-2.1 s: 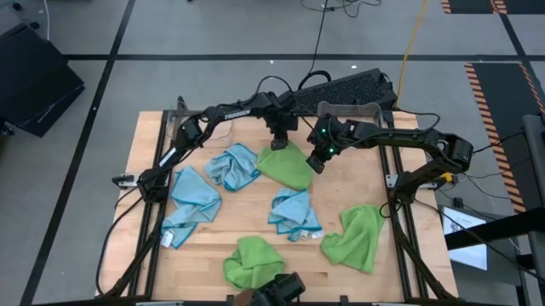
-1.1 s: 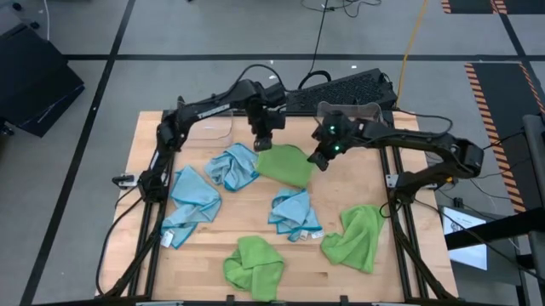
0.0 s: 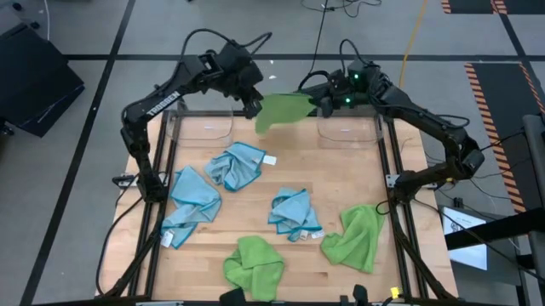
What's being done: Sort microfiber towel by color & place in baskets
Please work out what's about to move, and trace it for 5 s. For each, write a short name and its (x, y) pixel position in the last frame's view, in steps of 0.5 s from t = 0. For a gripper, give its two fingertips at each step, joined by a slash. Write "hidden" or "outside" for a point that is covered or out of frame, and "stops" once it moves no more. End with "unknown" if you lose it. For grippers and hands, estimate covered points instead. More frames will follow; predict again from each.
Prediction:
green microfiber towel: (284, 110) (288, 135) (291, 155) (291, 162) stops
robot's left gripper: (263, 100)/(263, 100) (265, 132)/(265, 132) (264, 160)/(264, 160) (263, 176)/(263, 176) (266, 163)/(266, 163) (264, 154)/(264, 154) (263, 153)/(263, 153) (264, 148)/(264, 148) (264, 150)/(264, 150) (263, 144)/(264, 147) (255, 136)/(260, 144)
robot's right gripper: (309, 101)/(309, 101) (311, 123)/(311, 123) (314, 155)/(314, 155) (317, 175)/(317, 175) (315, 161)/(315, 161) (312, 156)/(312, 156) (311, 150)/(311, 150) (310, 152)/(310, 152) (309, 149)/(309, 149) (308, 148)/(310, 144) (311, 143)/(314, 139)

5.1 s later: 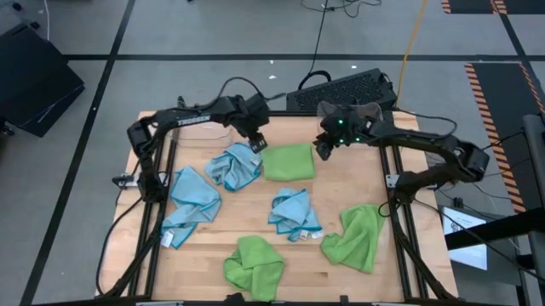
robot's left gripper: (255, 134)/(260, 141) (258, 145)/(262, 149) (260, 166)/(268, 169) (259, 164)/(267, 167) (261, 171)/(276, 171) (268, 170)/(281, 168) (267, 167)/(279, 165) (262, 171)/(274, 169) (263, 175)/(275, 173) (267, 172)/(273, 171) (276, 171)/(276, 172)
robot's right gripper: (313, 143)/(317, 138) (322, 153)/(326, 150) (328, 165)/(331, 162) (328, 167)/(332, 165) (330, 171)/(333, 168) (338, 186)/(338, 182) (337, 182)/(337, 178) (332, 177)/(333, 173) stops

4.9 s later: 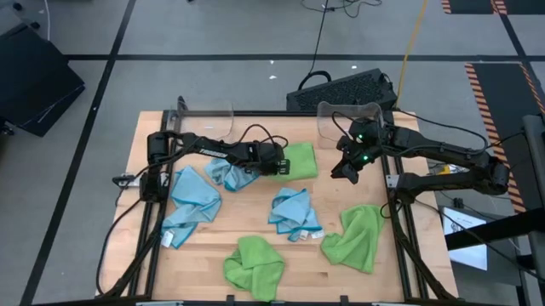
green microfiber towel: (293, 162) (287, 162) (277, 162) (272, 162) (270, 164) (268, 165) (267, 164) (267, 162) (279, 153) (294, 141) (310, 122)
robot's left gripper: (275, 172)/(275, 172) (268, 163)/(268, 163) (270, 155)/(270, 155) (264, 161)/(264, 161) (258, 160)/(258, 160) (258, 157)/(258, 157) (258, 156)/(258, 156) (257, 152)/(257, 153) (260, 151)/(261, 154) (248, 125)/(259, 137) (249, 117)/(258, 126)
robot's right gripper: (330, 176)/(332, 173) (322, 167)/(324, 164) (305, 156)/(306, 152) (292, 144)/(291, 132) (280, 149)/(277, 137) (279, 160)/(276, 146) (275, 159)/(275, 146) (275, 153)/(275, 152) (281, 141)/(281, 141) (300, 129)/(300, 129) (317, 115)/(317, 115)

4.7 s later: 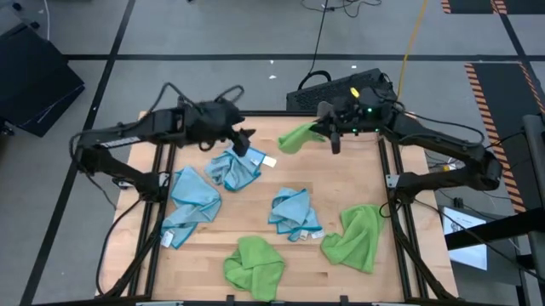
green microfiber towel: (300, 137) (316, 113) (331, 88) (345, 101) (344, 101) (359, 103) (360, 105) (362, 108) (365, 115) (368, 121) (369, 124)
robot's left gripper: (247, 119)/(257, 130) (249, 114)/(258, 123) (249, 114)/(258, 124) (245, 105)/(255, 115) (240, 98)/(252, 104) (242, 99)/(252, 107) (244, 102)/(254, 108) (246, 104)/(255, 110) (249, 110)/(257, 116) (251, 113)/(257, 120) (248, 113)/(254, 120)
robot's right gripper: (307, 126)/(307, 126) (324, 103)/(324, 103) (345, 74)/(345, 74) (358, 86)/(358, 86) (355, 87)/(355, 87) (368, 91)/(368, 91) (369, 91)/(369, 91) (373, 95)/(373, 95) (386, 98)/(386, 98) (387, 101)/(387, 101) (382, 110)/(382, 110)

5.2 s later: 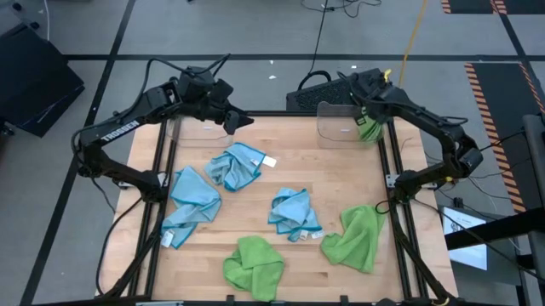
green microfiber towel: (369, 124) (369, 125) (365, 129) (358, 132) (352, 132) (344, 130) stops
robot's right gripper: (384, 106)/(384, 106) (386, 102)/(386, 102) (369, 110)/(369, 110) (347, 117)/(347, 117) (337, 127)/(337, 127) (333, 131)/(333, 131) (324, 130)/(330, 125) (333, 130)/(334, 129) (338, 127)/(339, 127) (340, 132)/(340, 132) (348, 135)/(348, 135)

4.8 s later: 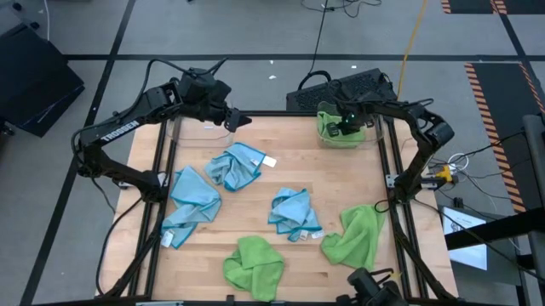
robot's left gripper: (243, 116)/(252, 120) (243, 115)/(251, 120) (243, 115)/(251, 120) (243, 115)/(251, 120) (243, 116)/(252, 120) (243, 115)/(251, 120) (239, 118)/(247, 126) (221, 141)/(230, 150) (221, 174)/(231, 182) (233, 211)/(242, 224) (252, 240)/(258, 256)
robot's right gripper: (345, 134)/(345, 134) (354, 136)/(354, 136) (350, 129)/(350, 129) (330, 133)/(330, 133) (324, 134)/(324, 134) (330, 124)/(330, 124) (347, 135)/(347, 135) (348, 144)/(348, 144) (341, 144)/(341, 144) (340, 149)/(340, 149) (341, 152)/(341, 152)

